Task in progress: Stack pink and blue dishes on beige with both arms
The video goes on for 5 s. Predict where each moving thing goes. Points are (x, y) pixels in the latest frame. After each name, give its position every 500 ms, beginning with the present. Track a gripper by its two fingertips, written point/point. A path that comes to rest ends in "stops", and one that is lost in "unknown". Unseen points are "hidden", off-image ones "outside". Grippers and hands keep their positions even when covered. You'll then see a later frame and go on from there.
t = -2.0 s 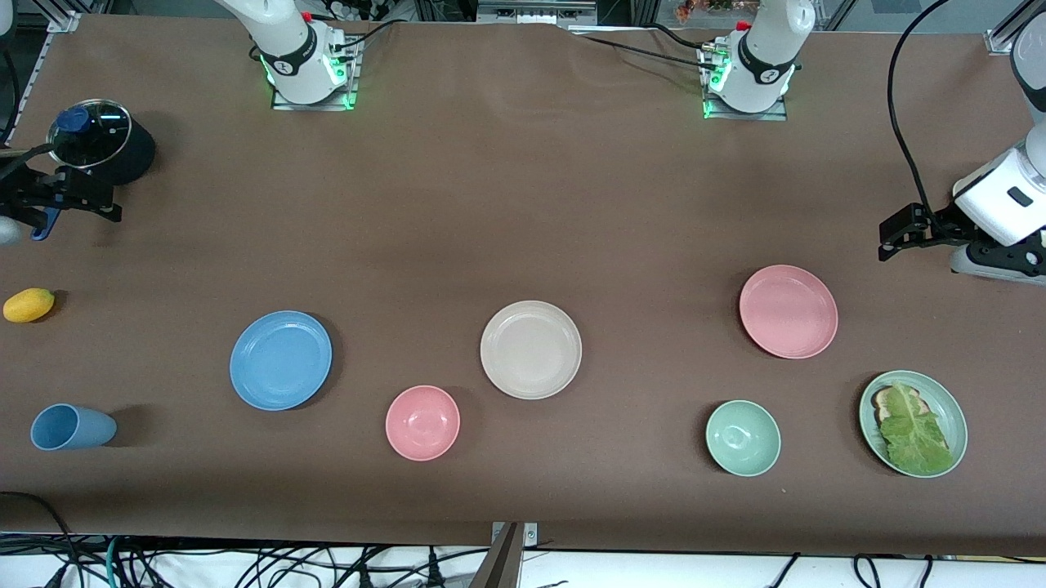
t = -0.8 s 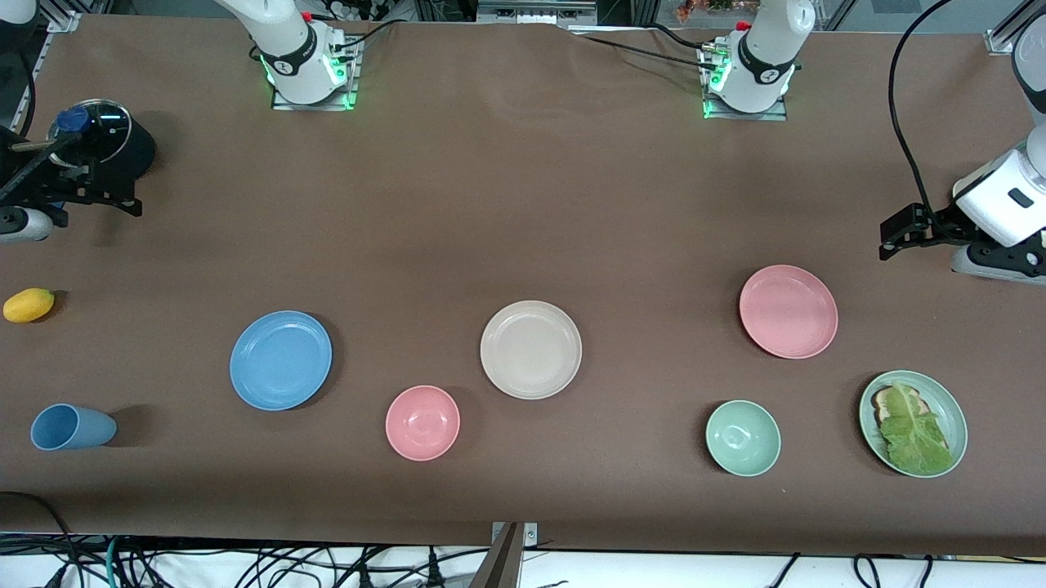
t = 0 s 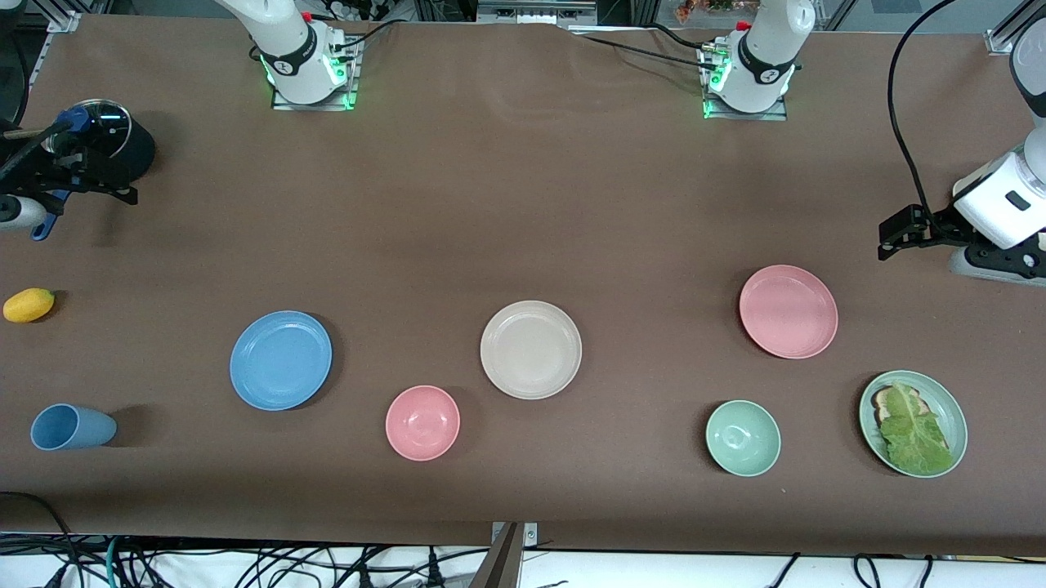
robot's left gripper: (883, 254)/(948, 264) (881, 253)/(946, 264) (881, 253)/(946, 263) (880, 253)/(945, 263) (880, 253)/(945, 263) (880, 253)/(945, 263) (875, 260)/(937, 269) (838, 292)/(887, 297) (826, 308)/(869, 312) (817, 304)/(853, 308) (830, 305)/(835, 306)
robot's right gripper: (64, 208)/(132, 199) (65, 209)/(133, 199) (60, 209)/(128, 200) (63, 210)/(131, 201) (64, 214)/(131, 204) (71, 219)/(137, 210) (81, 261)/(145, 253) (120, 339)/(180, 331) (154, 357)/(204, 352) (174, 372)/(223, 366) (204, 379)/(250, 375)

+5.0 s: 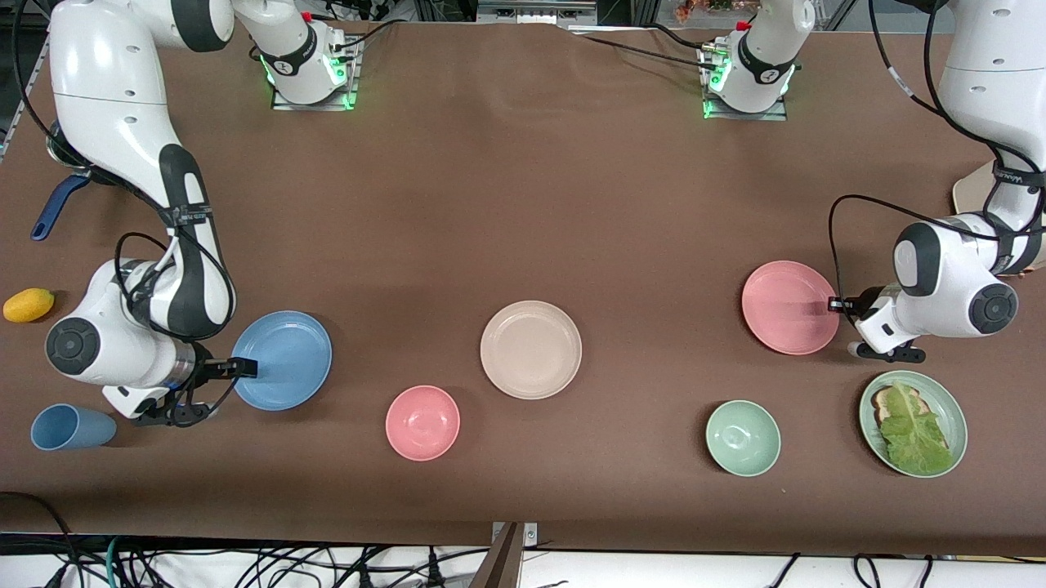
pink plate: (791, 307) (752, 308) (663, 297) (617, 316) (576, 339) (536, 360) (532, 351) (532, 350) (531, 350) hidden hidden
blue plate: (281, 359) (281, 359) (281, 359) (279, 361) (277, 363) (274, 364) (294, 350) (366, 339) (426, 336) (473, 340) (521, 345)
robot's left gripper: (831, 306)/(835, 306) (804, 307)/(806, 307) (721, 293)/(724, 293) (602, 314)/(604, 314) (592, 343)/(595, 343) (580, 344)/(585, 343) (588, 356)/(624, 347) (663, 355)/(705, 344) (763, 357)/(806, 347) (833, 339)/(879, 332) (850, 290)/(906, 287)
robot's right gripper: (205, 378)/(250, 374) (214, 364)/(256, 361) (214, 357)/(246, 355) (228, 354)/(244, 353) (233, 356)/(236, 356) (218, 365)/(220, 365) (202, 352)/(205, 351) (267, 340)/(270, 340) (407, 316)/(409, 316) (462, 328)/(464, 328) (476, 332)/(478, 333)

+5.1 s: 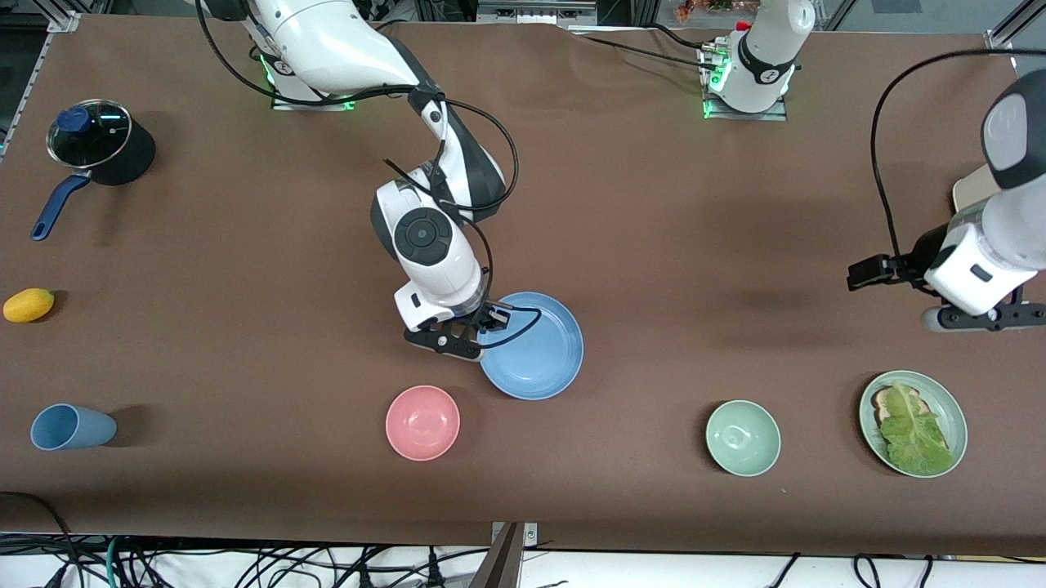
robot's left gripper: (852, 283)/(909, 280) (878, 252)/(942, 251) (867, 227)/(932, 230) (868, 224)/(932, 227) (871, 225)/(936, 228) (875, 226)/(940, 229) (871, 228)/(935, 232) (864, 232)/(928, 237) stops
robot's right gripper: (480, 329)/(482, 330) (485, 326)/(487, 326) (486, 331)/(488, 331) (472, 329)/(498, 337) (421, 330)/(467, 344) (328, 305)/(380, 321) (291, 275)/(346, 289) (183, 249)/(241, 256) (88, 197)/(148, 199) (96, 189)/(160, 190) (97, 198)/(161, 199)

